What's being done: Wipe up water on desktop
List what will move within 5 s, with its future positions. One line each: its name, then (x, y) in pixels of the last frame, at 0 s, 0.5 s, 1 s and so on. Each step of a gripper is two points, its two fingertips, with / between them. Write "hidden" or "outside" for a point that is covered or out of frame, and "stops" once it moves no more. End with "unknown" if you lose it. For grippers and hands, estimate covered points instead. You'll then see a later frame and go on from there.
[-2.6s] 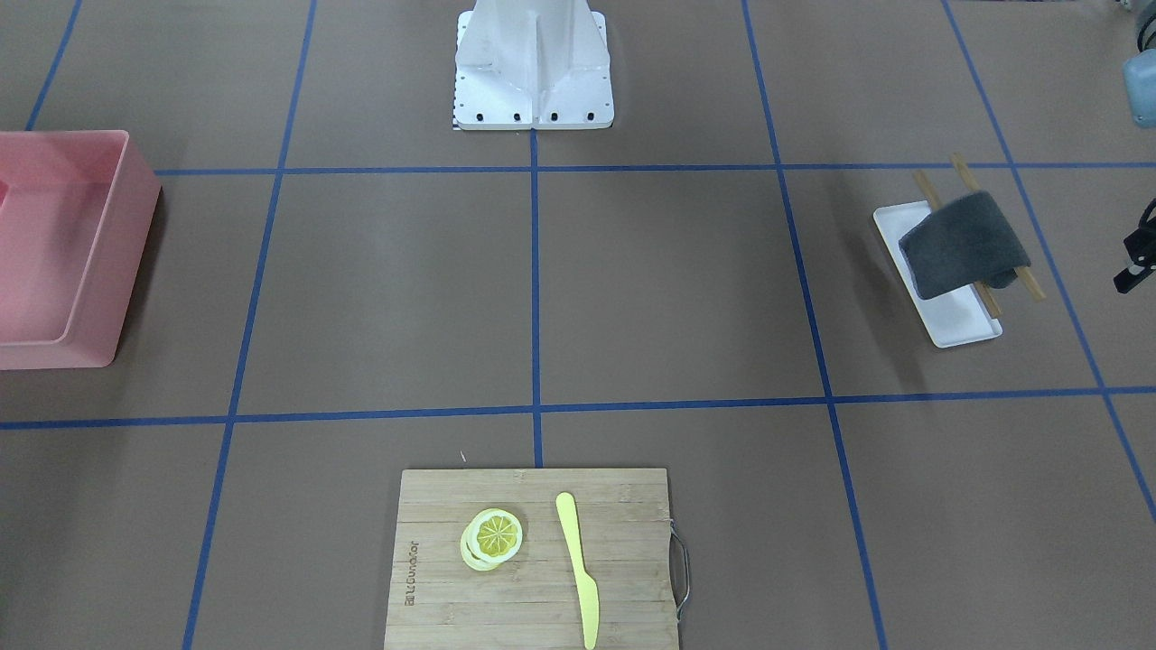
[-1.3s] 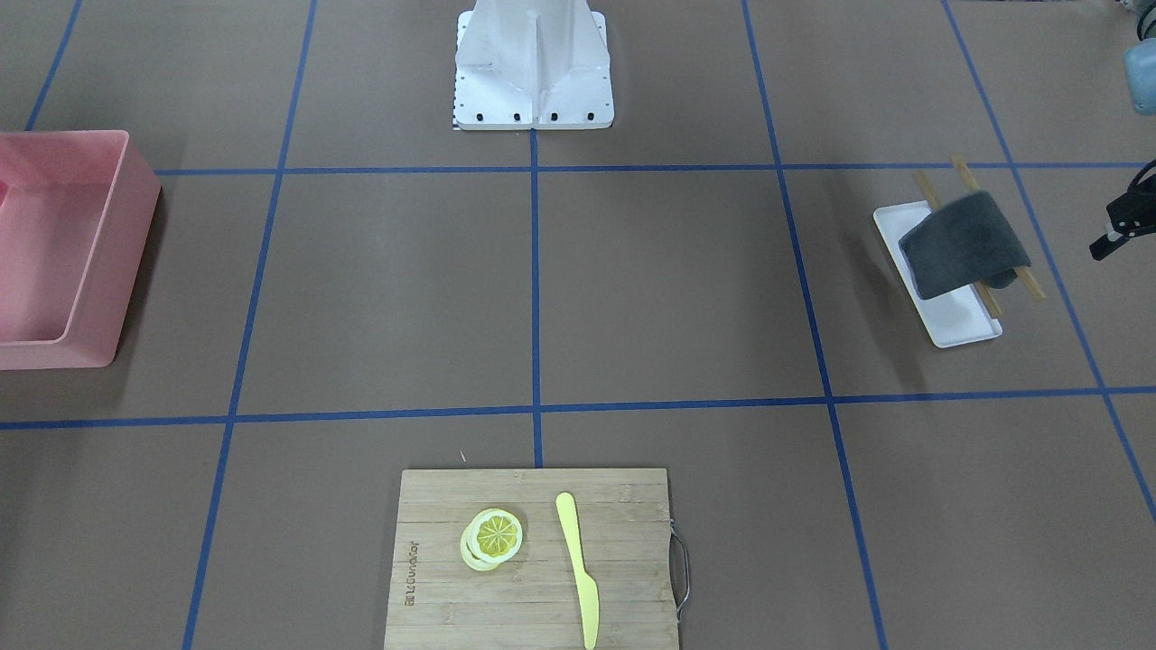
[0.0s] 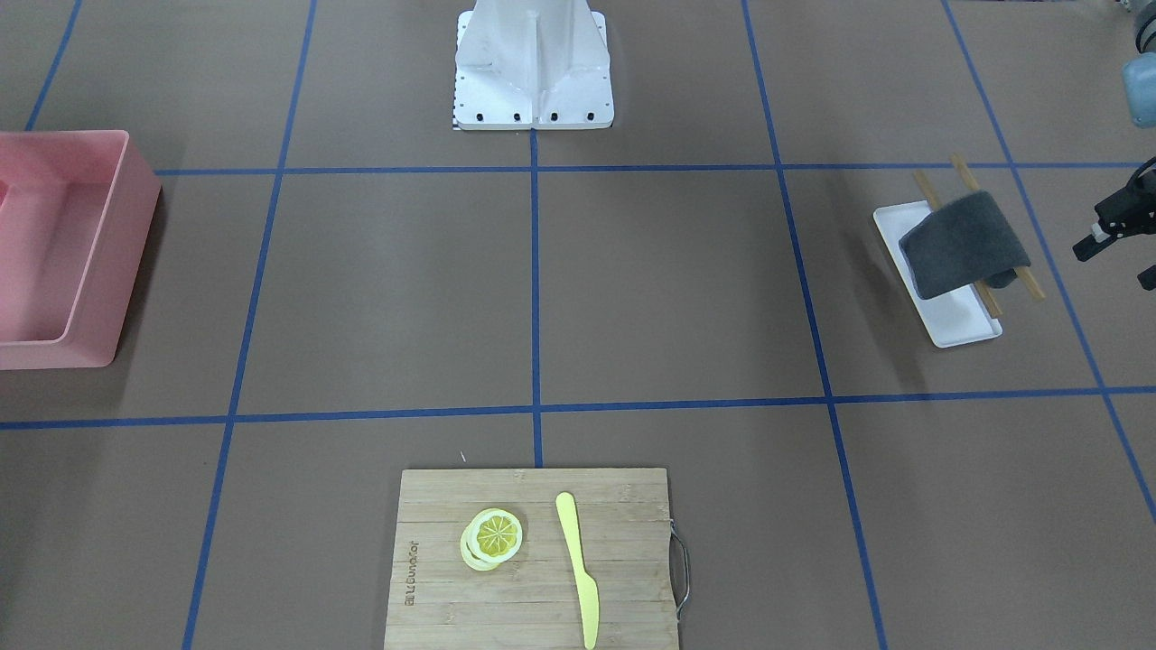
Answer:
dark grey cloth: (963, 244) (963, 244) (963, 244) (963, 244) (962, 244) (962, 244) (961, 244) (955, 217) (814, 229) (652, 247) (564, 245)
robot's left gripper: (1140, 285)/(1079, 257) (1129, 274)/(1073, 248) (1081, 250)/(1037, 242) (1053, 221)/(1017, 218) (1030, 226)/(999, 225) (1009, 228)/(997, 228) (1002, 223)/(1002, 223) (982, 195)/(982, 195) (893, 201)/(893, 201) (666, 219)/(666, 219) (555, 220)/(555, 220)
robot's right gripper: outside outside outside outside outside outside outside outside (104, 273)/(41, 301) (322, 254)/(259, 284) (461, 200)/(400, 235)

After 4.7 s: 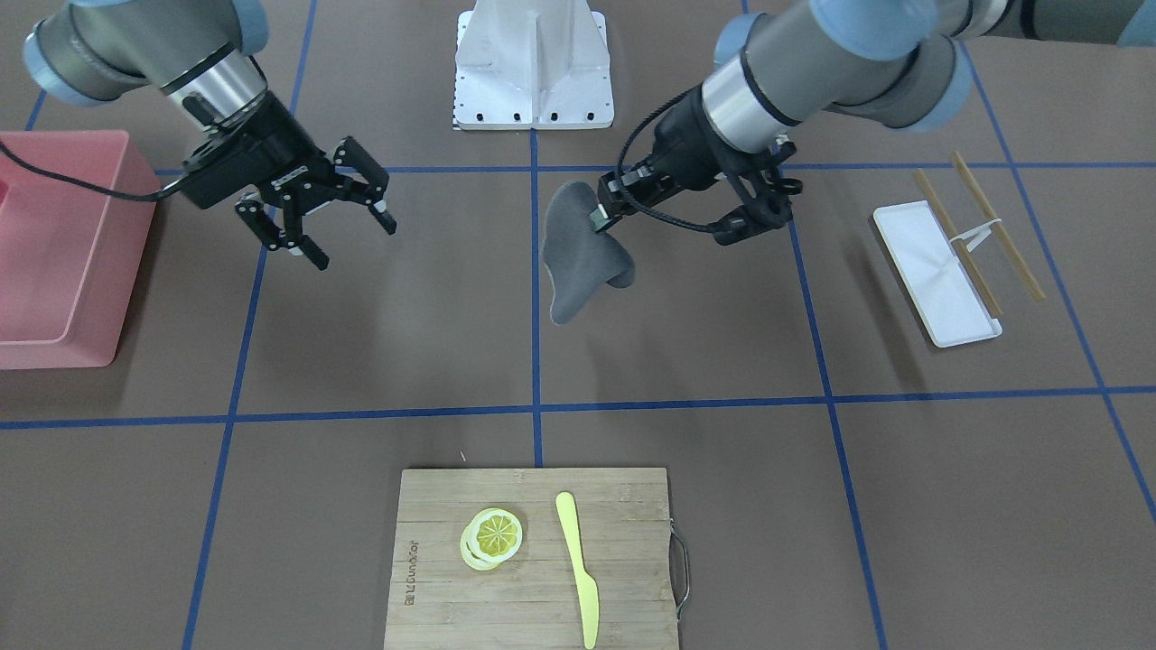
dark grey cloth: (582, 255) (551, 238) (520, 222) (494, 206) (500, 195) (441, 199) (422, 204) (432, 209) (443, 215) (343, 229) (343, 234)
robot's left gripper: (596, 224)/(596, 224) (537, 216)/(537, 216) (514, 202)/(513, 202) (500, 176)/(500, 176) (497, 168)/(497, 168) (577, 206)/(540, 216) (685, 250)/(637, 263) (764, 292)/(716, 305) (844, 311)/(794, 321) (901, 321)/(849, 331) (936, 325)/(884, 334)
robot's right gripper: (395, 231)/(333, 264) (499, 178)/(440, 213) (519, 170)/(465, 200) (518, 179)/(472, 203) (501, 189)/(498, 191) (468, 194)/(465, 195) (354, 198)/(351, 198) (268, 202)/(265, 202) (422, 197)/(418, 198) (361, 205)/(358, 205) (274, 210)/(270, 210)

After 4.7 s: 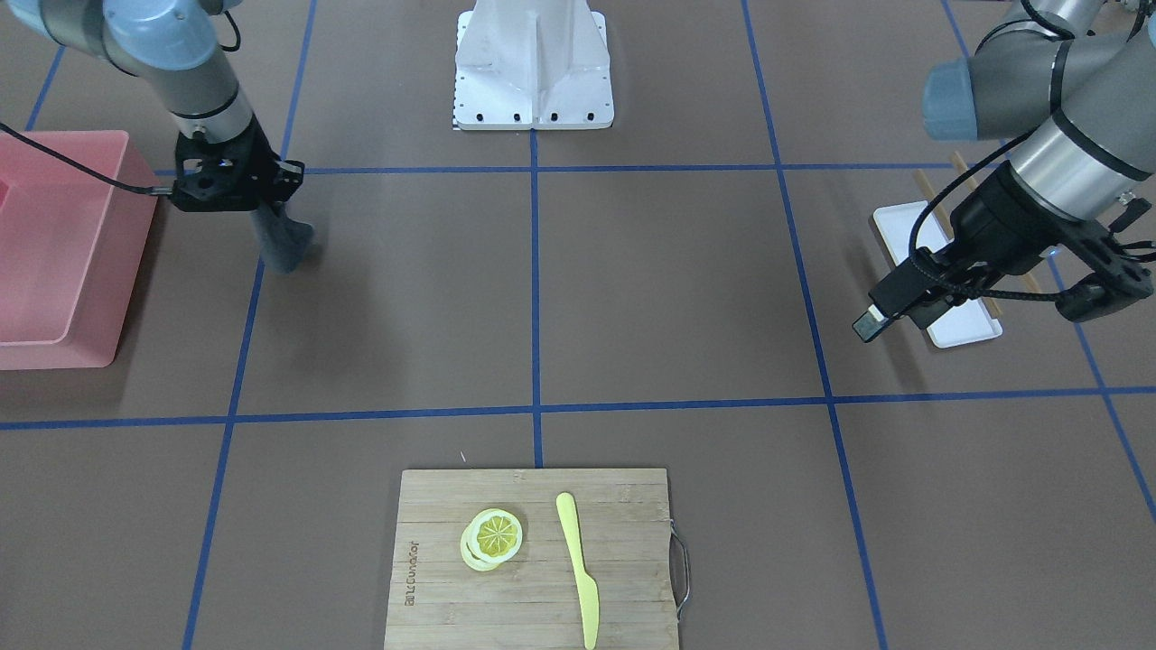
dark grey cloth: (282, 237) (389, 231) (429, 228) (305, 233) (201, 246) (96, 260) (22, 269) stops
robot's left gripper: (913, 323)/(861, 333) (969, 328)/(913, 334) (1012, 332)/(953, 333) (1014, 331)/(954, 333) (1021, 332)/(961, 333) (1040, 334)/(977, 334) (1102, 325)/(1035, 322) outside/(1134, 262) outside/(1146, 227) stops
robot's right gripper: (284, 210)/(280, 210) (343, 206)/(340, 206) (464, 205)/(461, 205) (294, 206)/(291, 206) (134, 191)/(130, 191) outside outside outside outside outside outside

